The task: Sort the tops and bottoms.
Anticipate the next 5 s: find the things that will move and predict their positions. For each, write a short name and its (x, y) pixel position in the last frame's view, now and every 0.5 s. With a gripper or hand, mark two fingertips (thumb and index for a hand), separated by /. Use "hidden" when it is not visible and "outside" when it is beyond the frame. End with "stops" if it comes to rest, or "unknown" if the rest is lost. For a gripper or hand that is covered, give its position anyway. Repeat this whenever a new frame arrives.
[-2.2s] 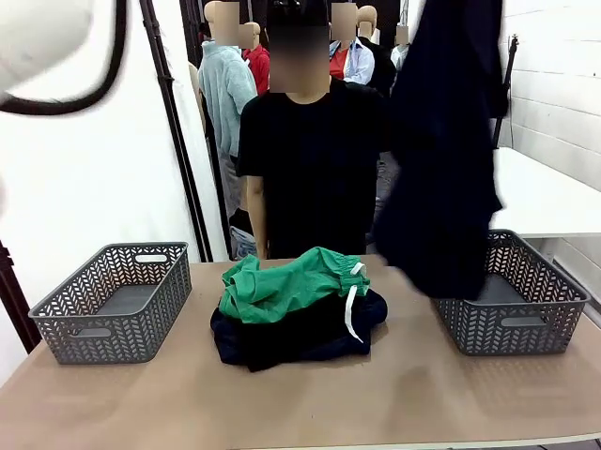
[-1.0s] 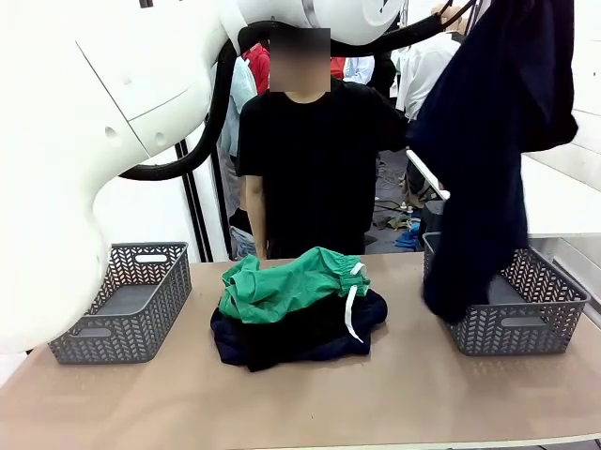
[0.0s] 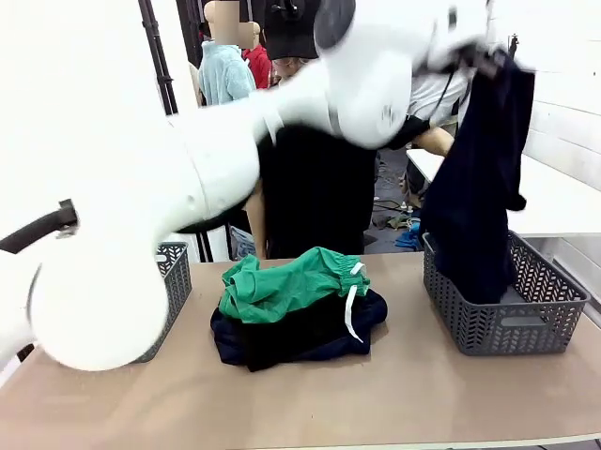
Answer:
navy blue garment: (477, 188) (493, 234) (490, 251) (486, 268) (486, 276) (488, 281) stops
robot's left gripper: (508, 53)/(507, 52) (514, 146)/(513, 145) (513, 143)/(512, 142) (492, 203)/(491, 202) (500, 251)/(492, 246) (494, 262)/(471, 248) (480, 262)/(450, 242) (459, 240)/(432, 219) (458, 249)/(432, 227) (368, 162)/(344, 141) (214, 144)/(175, 122)

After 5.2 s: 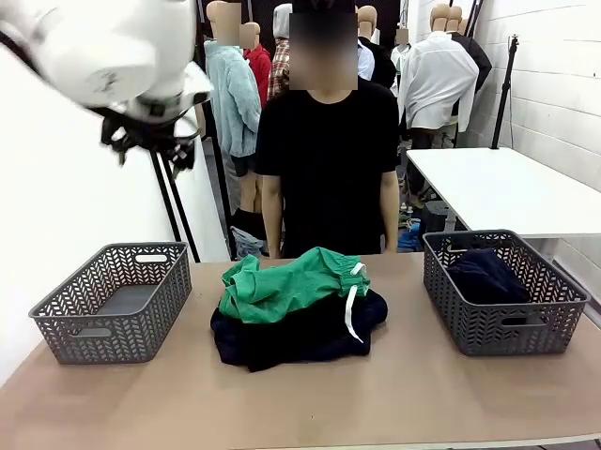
robot's left gripper: (173, 176)/(125, 162) (165, 192)/(115, 182) (142, 187)/(91, 180) (46, 203)/outside (25, 209)/outside (5, 214)/outside stops
robot's right gripper: outside outside outside outside outside outside outside (598, 44)/(533, 62) (389, 125)/(359, 153) (365, 183)/(344, 212) (366, 164)/(343, 193)

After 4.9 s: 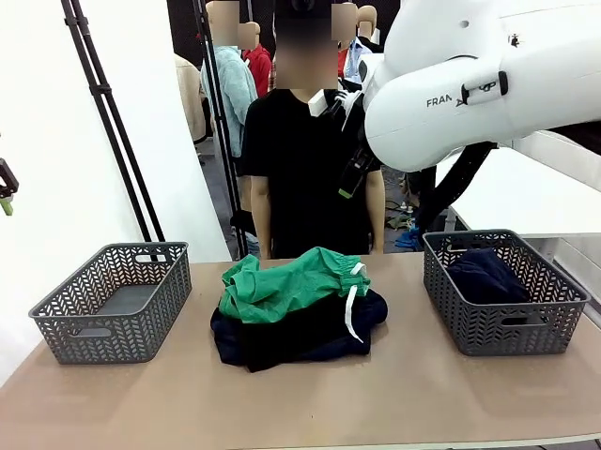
green shorts with white drawstring: (292, 286) (292, 286) (292, 286) (292, 286) (292, 286) (292, 286) (292, 285) (297, 264) (311, 216) (320, 160) (323, 104)
robot's right gripper: (366, 165)/(343, 194) (342, 197)/(327, 222) (325, 234)/(317, 250) (320, 246)/(314, 262) (313, 256)/(312, 271) (312, 258)/(312, 269) (309, 261)/(309, 264) (310, 256)/(310, 256) (317, 178)/(317, 178) (334, 70)/(334, 70) outside

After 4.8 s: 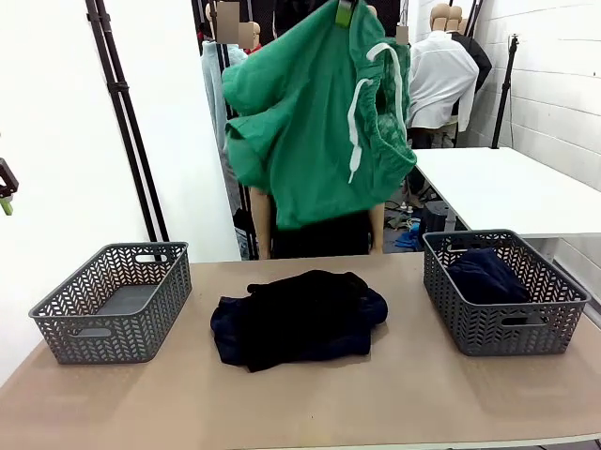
green shorts with white drawstring: (319, 118) (328, 82) (326, 75) (314, 83) (324, 76) (315, 83) (320, 82) (331, 77) (361, 90) (415, 132) (470, 174)
hand on the right: outside outside outside (372, 198)/(383, 210) (480, 152)/(499, 146) (468, 189)/(487, 206) (459, 198)/(477, 221) (453, 197)/(471, 220) (450, 195)/(469, 218) outside outside
robot's right gripper: (344, 19)/(343, 19) outside outside outside outside outside outside outside outside outside (525, 69)/(525, 69)

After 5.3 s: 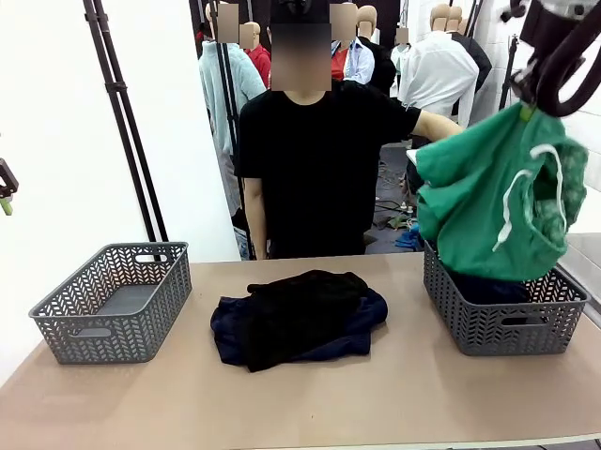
green shorts with white drawstring: (502, 199) (501, 206) (503, 215) (504, 234) (502, 245) (500, 250) (498, 256) stops
hand on the right: outside outside (459, 182)/(477, 203) (460, 182)/(478, 204) (460, 183)/(478, 204) (460, 182)/(477, 204) (460, 182)/(477, 204) (422, 218)/(435, 236) (375, 263)/(382, 276) outside outside
robot's right gripper: (528, 122)/(527, 122) (525, 131)/(524, 131) (528, 137)/(527, 138) (535, 164)/(535, 164) (519, 216)/(518, 216) (529, 216)/(521, 217) (552, 177)/(521, 183) (583, 98)/(534, 111) (580, 69)/(530, 85) stops

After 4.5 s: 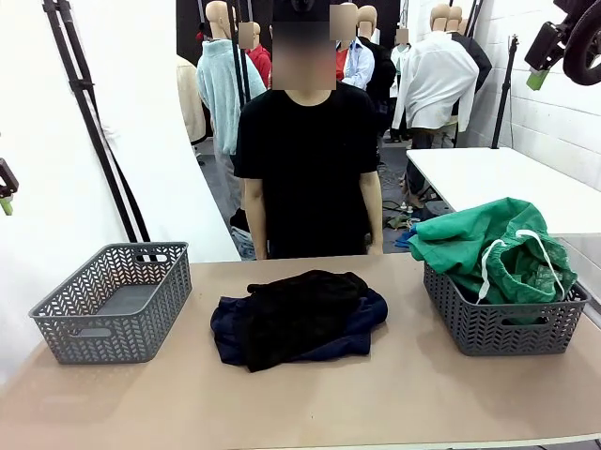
robot's left gripper: (7, 214)/outside (7, 214)/outside (7, 214)/outside (7, 214)/outside (7, 214)/outside (7, 214)/outside (10, 213)/outside (113, 187)/(69, 183) (151, 216)/(116, 207) (154, 213)/(119, 204) (214, 222)/(190, 207)
robot's right gripper: (584, 71)/(534, 87) (584, 71)/(534, 87) (584, 71)/(534, 87) (584, 71)/(534, 87) outside outside outside stops

